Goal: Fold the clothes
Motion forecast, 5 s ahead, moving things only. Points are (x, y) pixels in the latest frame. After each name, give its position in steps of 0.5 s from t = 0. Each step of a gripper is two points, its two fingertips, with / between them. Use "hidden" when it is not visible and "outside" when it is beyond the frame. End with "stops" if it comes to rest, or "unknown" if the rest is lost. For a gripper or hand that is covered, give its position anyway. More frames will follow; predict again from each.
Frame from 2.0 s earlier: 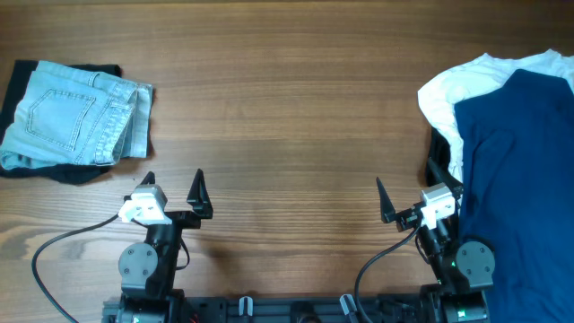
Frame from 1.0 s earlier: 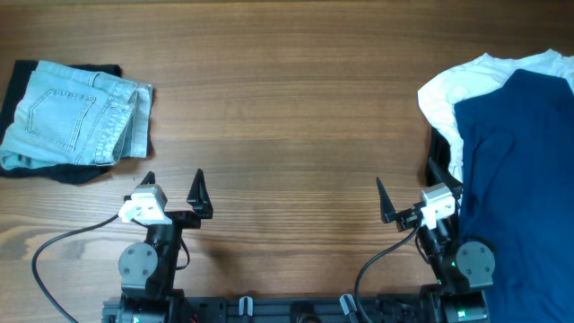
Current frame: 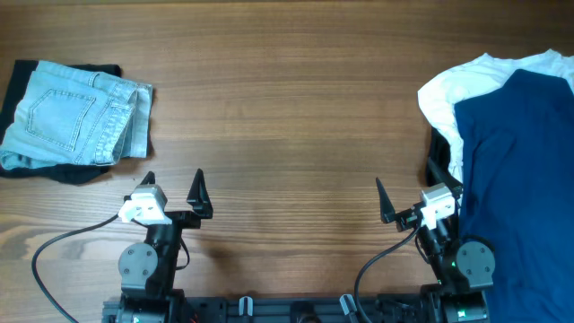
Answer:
blue t-shirt: (525, 193) (525, 193) (525, 193) (525, 193) (525, 193) (525, 193) (526, 192) (528, 183) (480, 181) (380, 202) (372, 202)
robot's left gripper: (152, 172)/(197, 170) (138, 163)/(188, 163) (138, 137)/(190, 131) (155, 128)/(204, 122) (157, 128)/(206, 123) (158, 128)/(207, 123) (162, 128)/(211, 124) (163, 128)/(211, 124) (154, 123)/(204, 120) (106, 130)/(165, 123) (208, 90)/(247, 97)
robot's right gripper: (379, 180)/(427, 160) (386, 178)/(435, 153) (375, 119)/(419, 109) (463, 89)/(497, 114) (500, 134)/(515, 159) (488, 128)/(496, 141) (495, 141)/(496, 142) (500, 106)/(501, 106) (368, 35)/(368, 35) (228, 127)/(251, 110) (353, 82)/(386, 74)

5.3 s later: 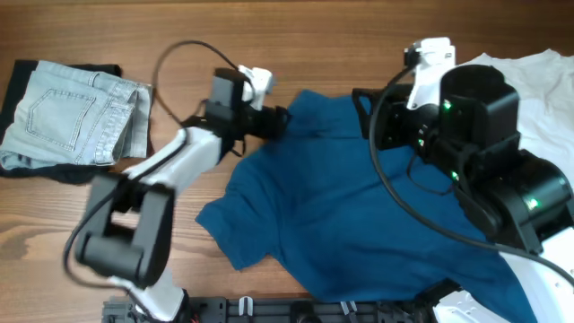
blue t-shirt: (368, 202) (368, 202) (368, 202) (368, 202) (368, 202) (362, 197) (329, 177) (287, 165) stops
white garment: (511, 157) (511, 157) (511, 157) (511, 157) (511, 157) (511, 157) (511, 157) (511, 157) (511, 157) (520, 166) (536, 180)
black garment: hidden hidden hidden hidden hidden hidden hidden (484, 211) (484, 211) (490, 216) (499, 226)
robot's left gripper: (262, 107)/(291, 116) (282, 136)/(283, 136) (185, 119)/(185, 119) (237, 91)/(258, 96) (290, 111)/(310, 122) (313, 123)/(313, 123) (194, 80)/(194, 80) (134, 82)/(146, 79) (143, 92)/(171, 84) (168, 87)/(189, 83) (184, 88)/(210, 85)
robot's right gripper: (355, 93)/(388, 88) (351, 95)/(383, 92) (368, 95)/(403, 94) (381, 88)/(417, 94) (378, 91)/(415, 97) (379, 94)/(415, 99) (379, 96)/(415, 101) (391, 98)/(421, 107) (423, 108)/(443, 119) (456, 122)/(456, 122) (538, 135)/(546, 149)

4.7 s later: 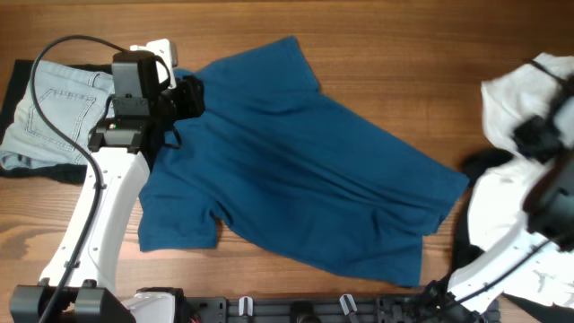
blue t-shirt: (287, 165) (287, 165) (287, 165) (287, 164) (292, 163) (297, 162) (296, 159) (289, 156) (280, 154) (285, 148) (300, 131)
white garment: (529, 175) (540, 184) stops
robot's left gripper: (179, 87)/(200, 84) (193, 89)/(221, 88) (209, 93)/(225, 93) (222, 102)/(238, 104) (219, 98)/(243, 101) (234, 86)/(253, 91) (241, 84)/(251, 86) (175, 76)/(181, 75) (157, 55)/(178, 49) (132, 47)/(159, 40) (132, 61)/(161, 54)
robot's right gripper: (517, 150)/(517, 150) (500, 85)/(515, 100) (385, 119)/(392, 121) (378, 136)/(378, 136) (360, 74)/(360, 74) (423, 73)/(439, 85) (418, 111)/(436, 123) (421, 117)/(445, 130) (402, 101)/(417, 109) (412, 87)/(412, 87) (462, 44)/(485, 64)

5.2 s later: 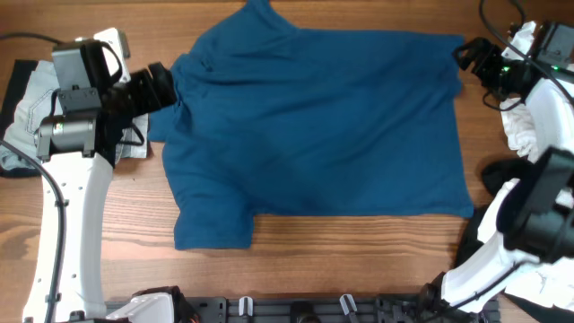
blue t-shirt: (306, 125) (306, 125) (306, 125) (303, 126) (299, 127) (299, 127) (299, 126) (299, 122) (300, 114) (300, 108) (300, 106)
robot's left gripper: (128, 87)/(170, 75) (155, 179)/(183, 164) (177, 216)/(190, 207) (172, 212)/(172, 212) (159, 209)/(160, 209) (159, 207)/(159, 207) (159, 207)/(159, 207) (152, 197)/(152, 197) (144, 193)/(144, 193) (149, 130)/(149, 130) (161, 108)/(163, 107)
robot's right gripper: (455, 52)/(480, 73) (454, 75)/(481, 101) (432, 111)/(457, 137) (432, 144)/(458, 172) (432, 189)/(455, 215) (425, 215)/(449, 241) (439, 208)/(439, 208) (459, 178)/(459, 178) (460, 188)/(461, 188) (452, 143)/(453, 143) (451, 114)/(452, 114)

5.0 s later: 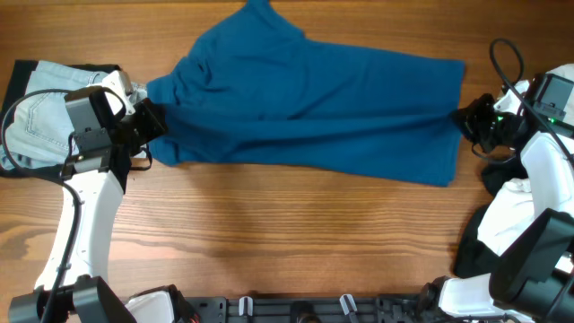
blue t-shirt: (300, 106) (300, 106) (300, 107) (301, 108) (305, 113) (309, 119) (312, 123) stops
robot's left gripper: (161, 108)/(163, 107) (148, 145)/(169, 132) (150, 159)/(170, 148) (164, 153)/(165, 153) (155, 161)/(155, 161) (143, 174)/(161, 164) (185, 162)/(196, 157) (223, 180)/(236, 178) (228, 163)/(228, 163) (237, 119)/(238, 119) (221, 148)/(238, 148)
robot's right gripper: (451, 114)/(452, 114) (441, 128)/(459, 155) (420, 164)/(439, 186) (415, 168)/(424, 179) (440, 202)/(440, 202) (446, 185)/(463, 208) (445, 165)/(461, 188) stops

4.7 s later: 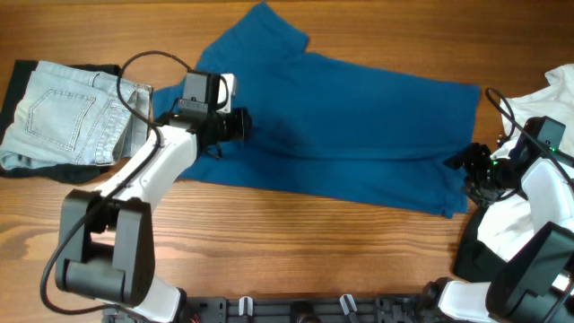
robot's left gripper: (232, 123)/(251, 122) (217, 152)/(233, 151) (216, 150)/(226, 150) (221, 133)/(221, 133) (224, 137)/(236, 138) (241, 139)/(242, 139) (248, 126)/(248, 126) (231, 134)/(244, 135) (187, 138)/(203, 137) (206, 134)/(206, 134) (198, 102)/(204, 101)

